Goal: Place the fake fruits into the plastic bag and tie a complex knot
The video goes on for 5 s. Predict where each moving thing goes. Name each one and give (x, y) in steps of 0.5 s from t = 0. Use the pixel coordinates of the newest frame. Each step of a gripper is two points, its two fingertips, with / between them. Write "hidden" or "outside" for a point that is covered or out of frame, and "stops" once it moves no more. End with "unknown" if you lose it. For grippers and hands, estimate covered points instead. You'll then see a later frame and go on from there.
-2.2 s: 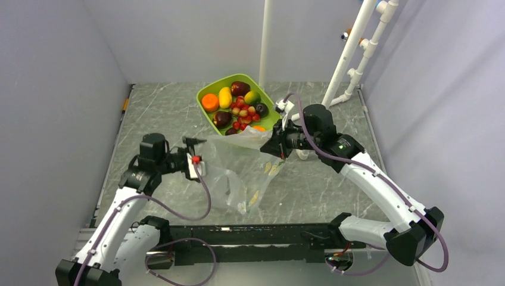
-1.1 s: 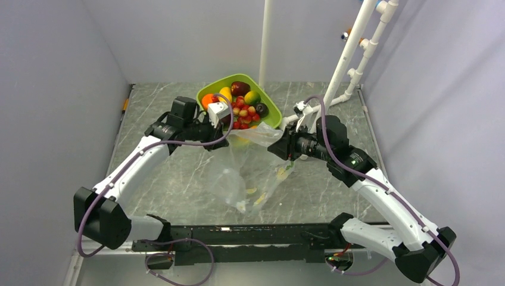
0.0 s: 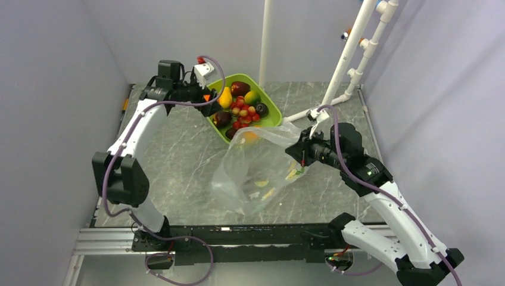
translucent printed plastic bag: (256, 167) (260, 174) (260, 174) (258, 172) (252, 168) (241, 168) (245, 175) (252, 183) (250, 191) (251, 191) (248, 187)
dark maroon apple: (222, 119) (222, 119) (222, 116) (231, 115) (253, 160) (231, 181) (239, 180) (245, 184) (245, 191) stops
red lychee bunch: (244, 113) (244, 113) (244, 113) (244, 113) (244, 113) (244, 113) (244, 113) (244, 113) (246, 114) (251, 117) (239, 98)
robot's left gripper: (212, 94)/(223, 109) (212, 106)/(223, 119) (220, 114)/(228, 123) (232, 95)/(238, 109) (256, 158)/(252, 175) (235, 175)/(228, 192) (249, 146)/(244, 173) (227, 88)/(236, 107) (231, 104)/(240, 119) (239, 117)/(240, 123) (228, 95)/(231, 102)
robot's right gripper: (286, 149)/(286, 149) (287, 158)/(288, 158) (286, 158)/(286, 158) (283, 155)/(283, 155) (283, 153)/(283, 153) (281, 166)/(281, 166) (279, 171)/(279, 171) (287, 183)/(287, 183) (285, 191)/(285, 191) (285, 190)/(285, 190) (278, 175)/(279, 175)

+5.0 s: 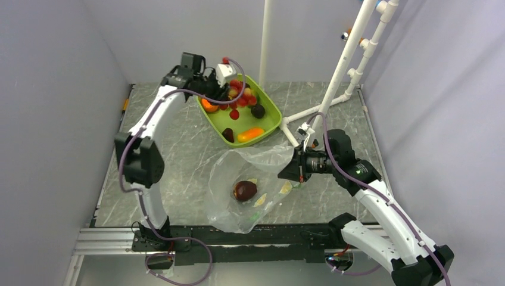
translucent printed plastic bag: (248, 186) (247, 178) (246, 174) (246, 168) (241, 171) (238, 173) (241, 176) (242, 181) stops
dark maroon apple: (245, 190) (245, 189) (242, 188) (241, 188) (230, 190) (221, 193) hidden (230, 188) stops
red lychee bunch: (238, 98) (243, 120) (255, 154) (253, 159) (242, 180) (238, 184) (246, 181) stops
robot's left gripper: (228, 94)/(231, 101) (236, 108)/(236, 118) (253, 152)/(252, 159) (245, 150)/(248, 158) (243, 167)/(243, 176) (230, 166)/(227, 174) (248, 162)/(240, 182) (239, 99)/(243, 126) (233, 101)/(241, 114) (249, 115)/(254, 130) (252, 114)/(255, 130)
robot's right gripper: (278, 175)/(278, 174) (271, 161)/(272, 161) (272, 159)/(272, 159) (270, 159)/(270, 159) (274, 156)/(274, 156) (265, 165)/(265, 165) (269, 164)/(269, 164) (272, 175)/(272, 175) (278, 182)/(278, 182) stops

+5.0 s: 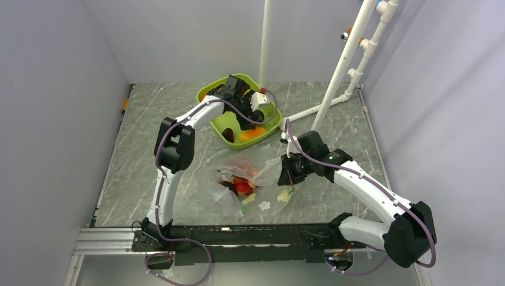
translucent printed plastic bag: (244, 184) (243, 184) (241, 185) (239, 183) (237, 177) (237, 175) (237, 174) (242, 178) (245, 183) stops
orange-yellow mango: (252, 134) (245, 130) (237, 125) (233, 112) (241, 148) (246, 166) (236, 174) stops
robot's left gripper: (252, 114)/(256, 130) (251, 121)/(253, 138) (247, 128)/(249, 138) (242, 89)/(245, 102) (256, 151)/(249, 170) (255, 158)/(250, 173) (255, 156)/(246, 179) (256, 133)/(252, 161) (241, 96)/(249, 112) (248, 102)/(252, 120) (258, 108)/(261, 125)
robot's right gripper: (279, 183)/(279, 183) (279, 183)/(279, 183) (278, 183)/(278, 183) (273, 173)/(273, 173) (269, 163)/(269, 163) (269, 161)/(269, 161) (269, 162)/(269, 162) (271, 169)/(271, 168) (275, 183)/(275, 183) stops

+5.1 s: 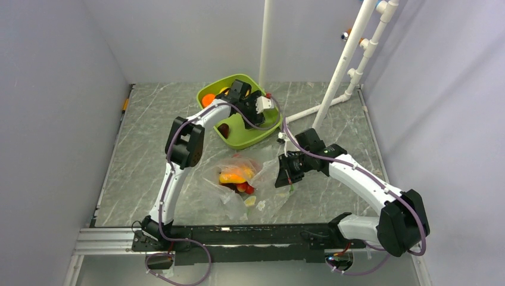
translucent printed plastic bag: (246, 184) (246, 184) (242, 179) (240, 170) (242, 167) (242, 168) (247, 170) (249, 171) (250, 170) (248, 164) (240, 158)
dark round passion fruit: (257, 119) (254, 119) (235, 125) (246, 166) (257, 155) (257, 156) (256, 156) (256, 155) (256, 155) (256, 155) hidden
robot's left gripper: (257, 109)/(260, 127) (253, 114)/(255, 127) (240, 115)/(238, 135) (252, 162)/(245, 178) (256, 144)/(248, 166) (249, 126)/(242, 155) (228, 169)/(219, 197) (231, 191)/(218, 215) (233, 195)/(221, 219) (223, 182)/(223, 182) (196, 121)/(196, 121)
robot's right gripper: (276, 185)/(276, 185) (276, 185)/(276, 185) (271, 168)/(271, 168) (266, 158)/(267, 158) (266, 154)/(267, 154) (267, 155)/(267, 155) (269, 155)/(269, 155) (270, 153)/(271, 152) (270, 153)/(272, 152) (280, 145)/(285, 143) (276, 134)/(276, 134)

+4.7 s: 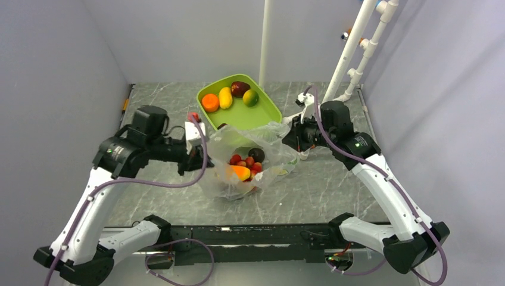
translucent printed plastic bag: (247, 160) (236, 157) (234, 153) (235, 153) (237, 155) (239, 158) stops
dark maroon apple: (232, 190) (216, 189) (214, 183) (218, 181) stops
red lychee bunch: (246, 168) (238, 177) (240, 177) (244, 176) stops
orange-yellow mango: (236, 172) (222, 168) (221, 162) stops
robot's left gripper: (215, 164)/(215, 164) (188, 116)/(188, 116) (193, 104)/(193, 104) (184, 104)/(191, 109) (217, 92)/(224, 116) (255, 111)/(256, 125) (245, 117)/(245, 117) (248, 116)/(248, 116) (235, 98)/(236, 126) (244, 116)/(237, 147) (249, 135)/(249, 135)
robot's right gripper: (283, 140)/(283, 140) (276, 133)/(276, 133) (270, 133)/(270, 133) (270, 127)/(275, 125) (269, 125)/(271, 123) (256, 130)/(258, 128) (261, 144)/(273, 120) (247, 138)/(254, 120) (251, 144)/(251, 144) (251, 149)/(251, 148) (249, 160)/(252, 143)

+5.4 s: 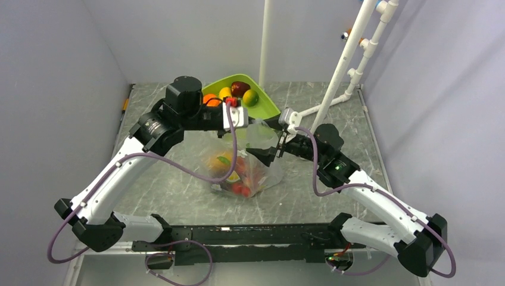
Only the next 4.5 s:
robot's left gripper: (255, 122)/(255, 122) (259, 119)/(259, 119) (256, 126)/(256, 126) (252, 124)/(252, 124) (217, 91)/(227, 117) (221, 142)/(221, 144) (210, 182)/(210, 182) (210, 148)/(210, 168) (209, 150)/(210, 154) (209, 142)/(209, 142)
robot's right gripper: (246, 149)/(257, 123) (236, 124)/(242, 115) (239, 136)/(239, 135) (235, 141)/(237, 135) (241, 149)/(241, 149) (245, 156)/(245, 156) (248, 169)/(248, 168) (249, 150)/(249, 150) (249, 151)/(249, 150) (249, 152)/(258, 133)

